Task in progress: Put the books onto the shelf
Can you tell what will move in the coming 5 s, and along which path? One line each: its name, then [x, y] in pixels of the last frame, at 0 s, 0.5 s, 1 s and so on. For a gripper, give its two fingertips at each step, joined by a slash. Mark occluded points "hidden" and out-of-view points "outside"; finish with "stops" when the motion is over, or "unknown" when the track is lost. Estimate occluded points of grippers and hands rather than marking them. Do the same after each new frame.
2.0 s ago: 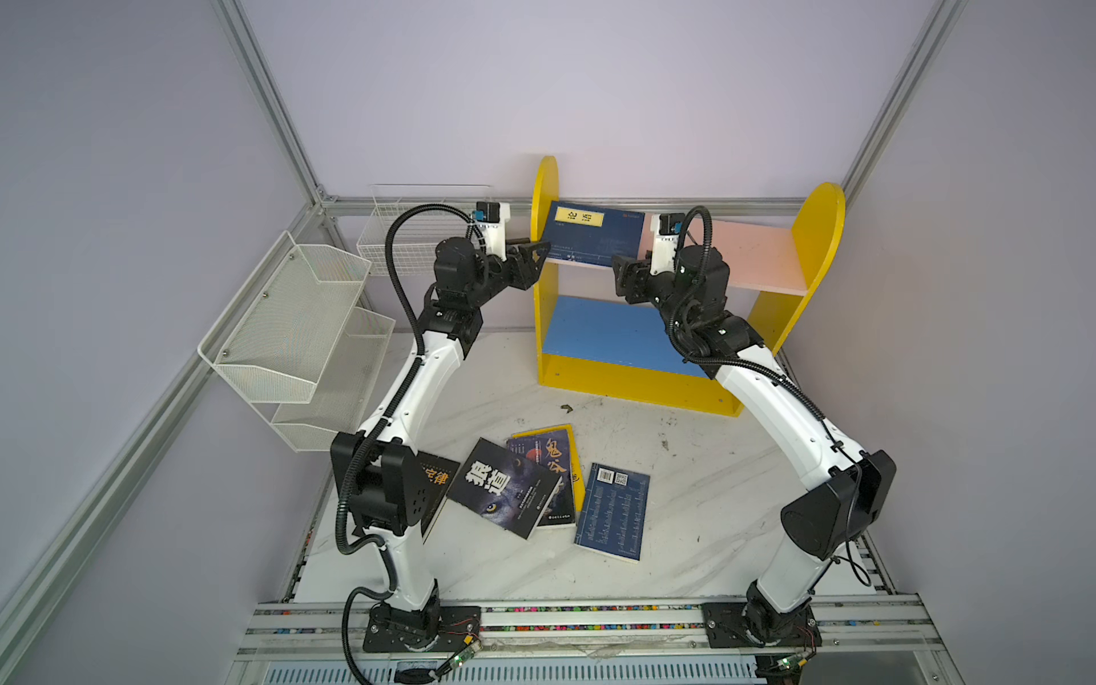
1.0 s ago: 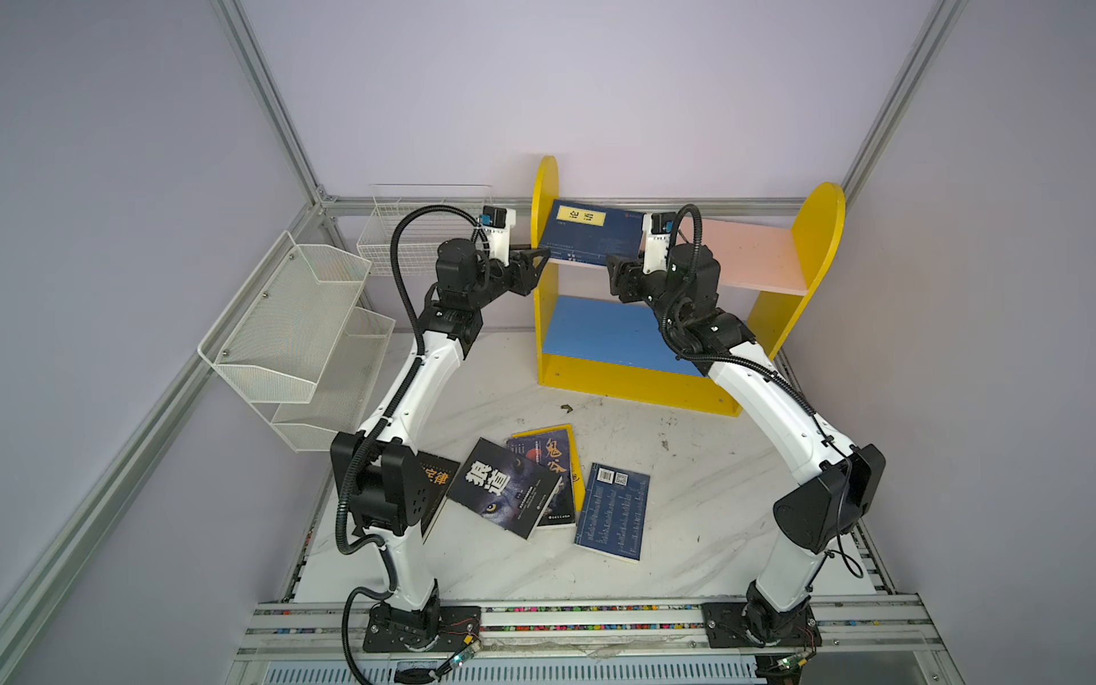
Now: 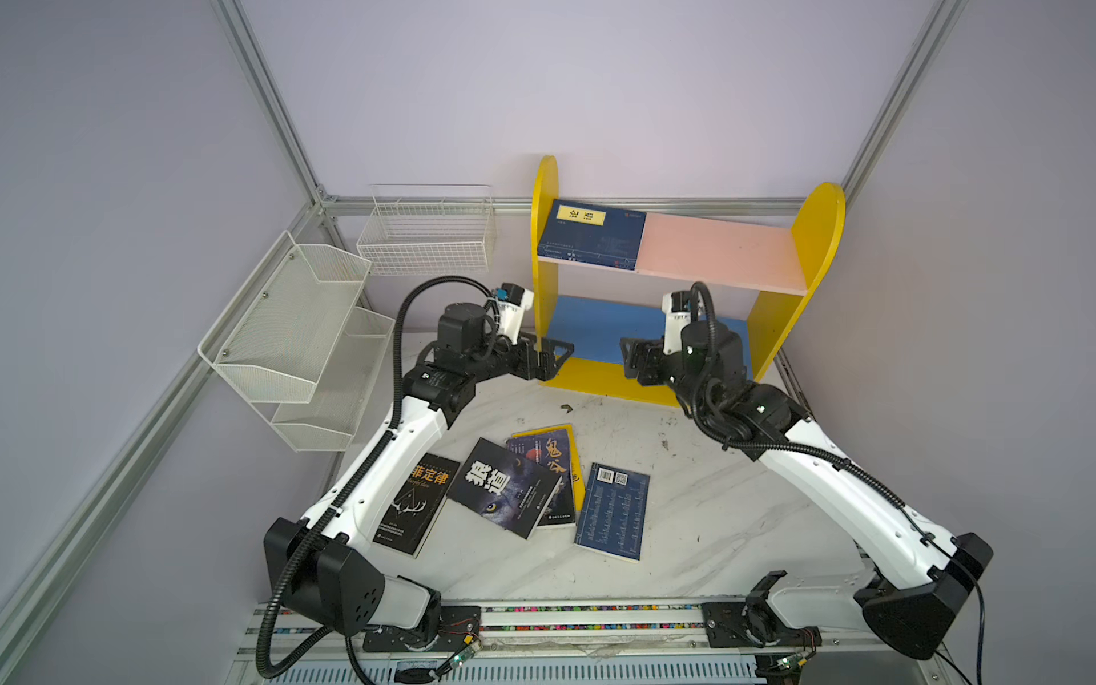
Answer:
navy book with long yellow label: [611, 510] [611, 510] [608, 506] [606, 501] [603, 497] [594, 416] [604, 385] [613, 356] [613, 353] [610, 353] [591, 361]
robot's left gripper: [539, 341]/[573, 350] [574, 430]/[606, 439] [587, 468]/[619, 478] [597, 475]/[620, 481] [604, 476]/[608, 477] [601, 399]/[603, 401] [589, 364]/[591, 367] [585, 357]/[587, 360] [586, 359]/[589, 363] [578, 350]/[598, 378] [503, 311]/[541, 323]
robot's right gripper: [625, 342]/[663, 342] [641, 461]/[671, 468] [639, 498]/[664, 505] [631, 496]/[645, 499] [620, 482]/[631, 484] [619, 383]/[646, 396] [611, 318]/[620, 348] [608, 326]/[614, 362] [598, 331]/[604, 358] [601, 339]/[603, 344] [604, 325]/[606, 330]

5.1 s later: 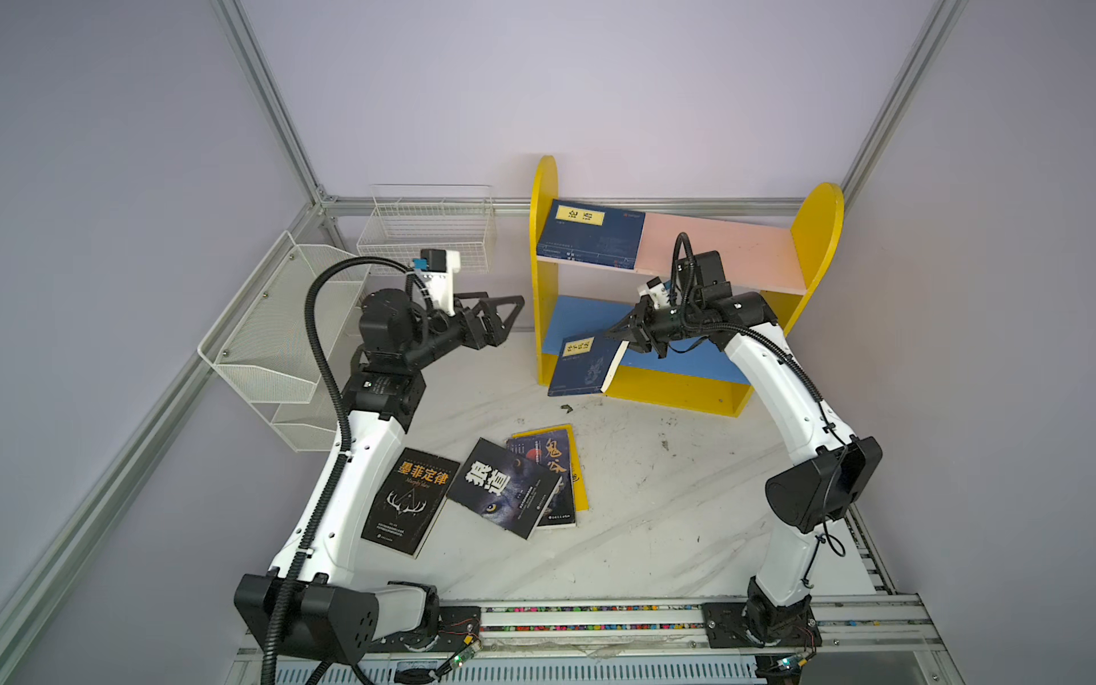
navy book with long yellow label: [587, 363] [575, 262] [552, 220] [563, 213] [595, 195] [599, 202] [603, 212] stops
robot's left gripper: [488, 294]/[519, 297] [468, 263]/[476, 249] [509, 237]/[512, 225] [519, 217]/[519, 216] [564, 203]/[564, 201] [570, 205]/[571, 203] [574, 219]/[575, 217] [571, 219]/[573, 217] stops
robot's right gripper: [604, 334]/[606, 337] [616, 239]/[616, 241] [591, 210]/[590, 212] [607, 199]/[606, 202] [685, 161]/[699, 182] [657, 208]/[678, 226] [633, 221]/[654, 238] [627, 230]/[643, 242] stops

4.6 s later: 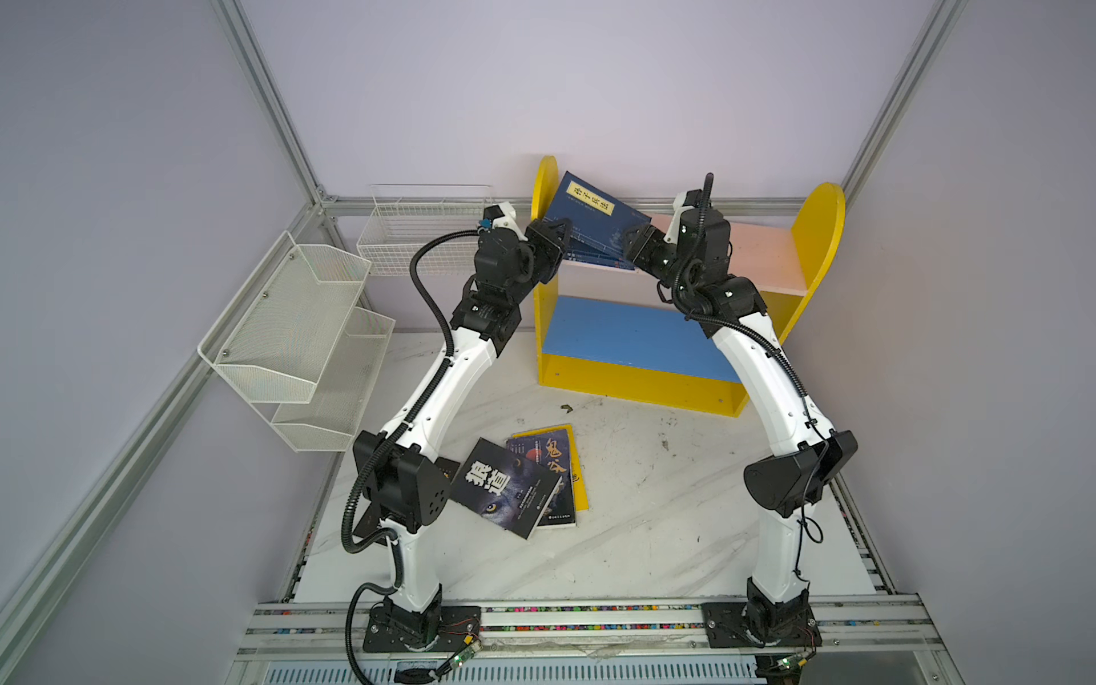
robot's left gripper: [568, 224]/[569, 221] [567, 226]/[568, 223] [566, 225]/[567, 223] [563, 233]/[568, 222] [525, 261]/[548, 234] [515, 253]/[543, 252] [523, 245]/[547, 249] [531, 250]/[551, 255] [531, 248]/[550, 253] stops
robot's right gripper: [626, 232]/[645, 244] [623, 230]/[646, 244] [623, 230]/[647, 244] [626, 232]/[647, 244] [622, 228]/[644, 240] [624, 236]/[660, 240] [624, 258]/[659, 254] stops

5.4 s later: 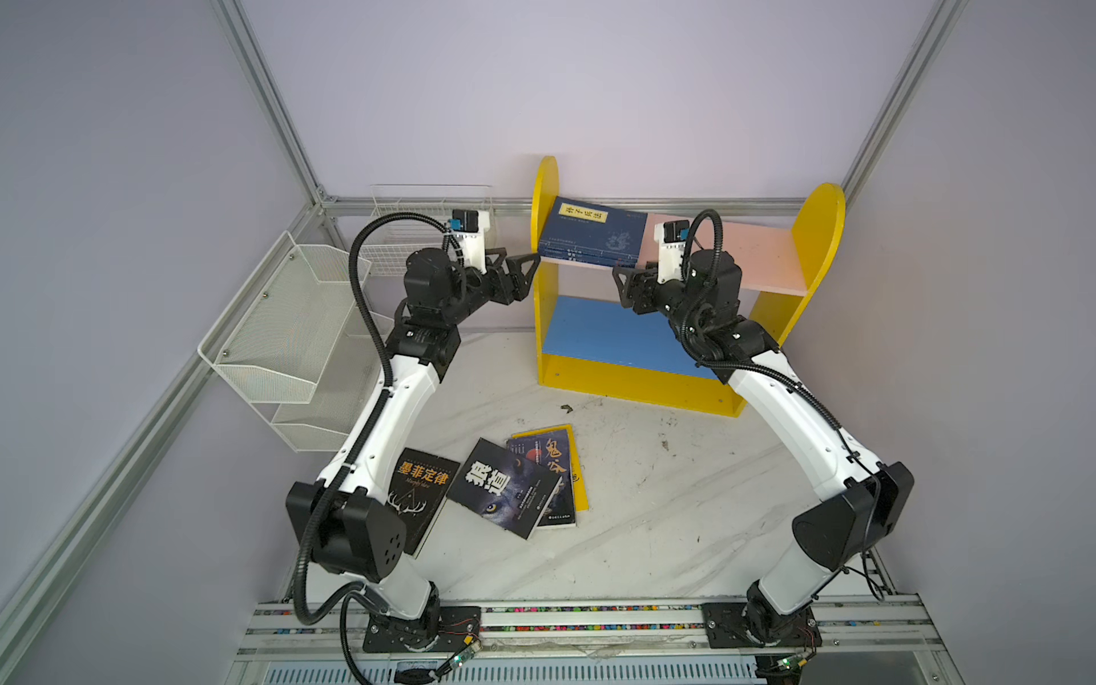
black book with wolf eye: [504, 486] [505, 486] [506, 486] [507, 485] [508, 480] [509, 469] [535, 407] [566, 345] [588, 330] [592, 319] [591, 311]
robot's left gripper: [507, 252]/[539, 256] [467, 424]/[505, 407] [467, 521]/[500, 492] [492, 514]/[512, 485] [492, 502]/[505, 487] [497, 475]/[498, 472] [510, 392]/[512, 389] [554, 356]/[557, 354] [585, 340]/[587, 338] [591, 324]/[593, 321] [588, 319]/[590, 317]
robot's right gripper: [616, 270]/[648, 266] [564, 383]/[592, 376] [521, 435]/[537, 427] [518, 468]/[527, 460] [519, 468]/[527, 461] [521, 461]/[529, 455] [547, 349]/[578, 347] [614, 323]/[639, 340] [626, 337]/[648, 358] [613, 337]/[628, 358] [607, 338]/[614, 352]

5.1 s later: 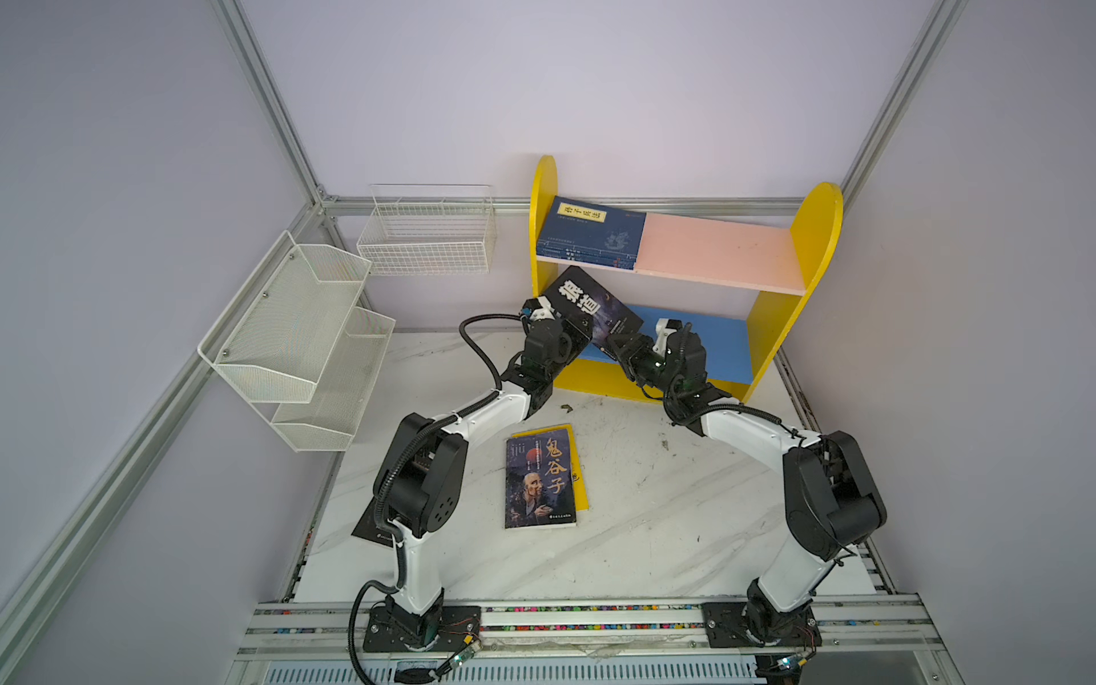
black book with wolf eye: [591, 310] [596, 312] [594, 326] stops
robot's left gripper: [588, 319]/[590, 316] [582, 324]/[592, 311] [517, 350]/[533, 325] [499, 361]/[516, 336] [501, 365]/[519, 339] [510, 370]/[541, 357] [528, 355]/[555, 352] [530, 353]/[555, 352] [530, 352]/[553, 352] [528, 354]/[549, 353] [512, 365]/[544, 364]
robot's right gripper: [608, 338]/[613, 349] [623, 324]/[624, 330] [620, 332]/[623, 336] [619, 341]/[622, 345] [616, 335]/[625, 349] [625, 332]/[647, 346] [598, 357]/[626, 355] [604, 363]/[634, 359] [603, 367]/[630, 363] [602, 359]/[629, 356] [601, 370]/[632, 371]

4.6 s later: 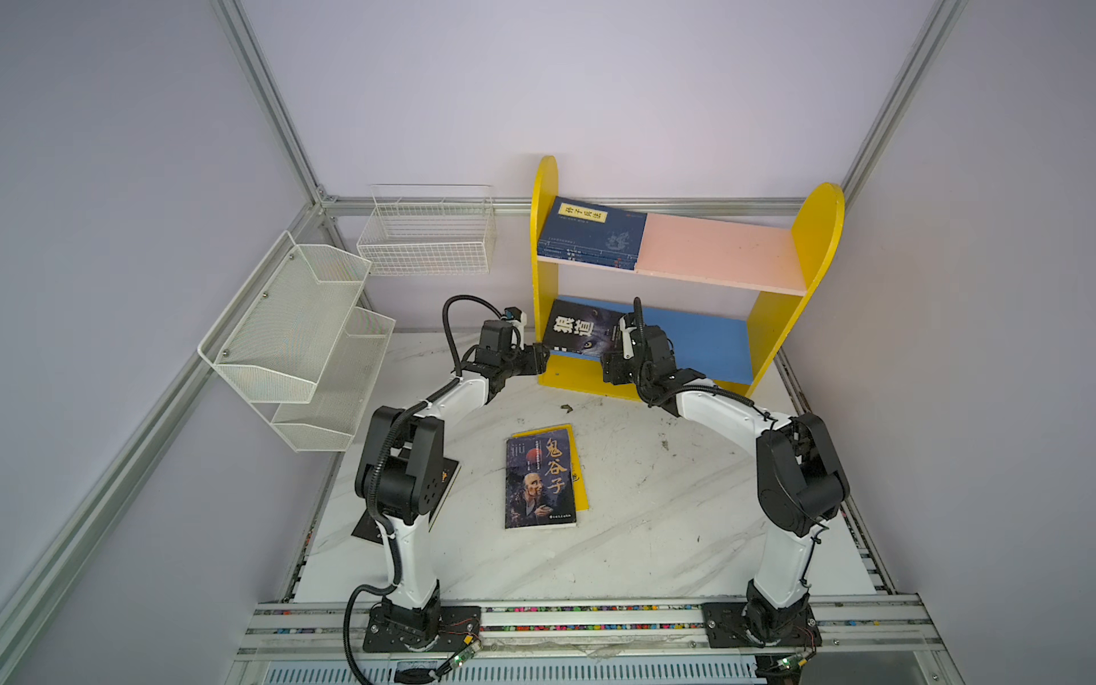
purple book with old man portrait: [539, 478] [539, 478] [539, 478] [539, 479] [541, 479] [550, 473] [545, 457] [560, 400] [576, 344] [587, 324] [596, 315]
robot's left gripper: [527, 353]/[549, 353] [510, 390]/[543, 388] [509, 478]/[539, 469] [508, 480]/[536, 469] [512, 491]/[539, 477] [524, 488]/[536, 480] [527, 459]/[534, 454] [532, 416]/[535, 414] [559, 335]/[561, 333] [577, 332]/[579, 330] [582, 320]/[583, 317]
robot's right gripper: [600, 360]/[629, 356] [594, 388]/[623, 388] [572, 443]/[596, 440] [559, 464]/[572, 462] [560, 462]/[570, 460] [561, 452]/[570, 449] [557, 443]/[566, 440] [558, 412]/[581, 408] [614, 324]/[640, 337] [620, 355]/[633, 378] [615, 348]/[618, 372]

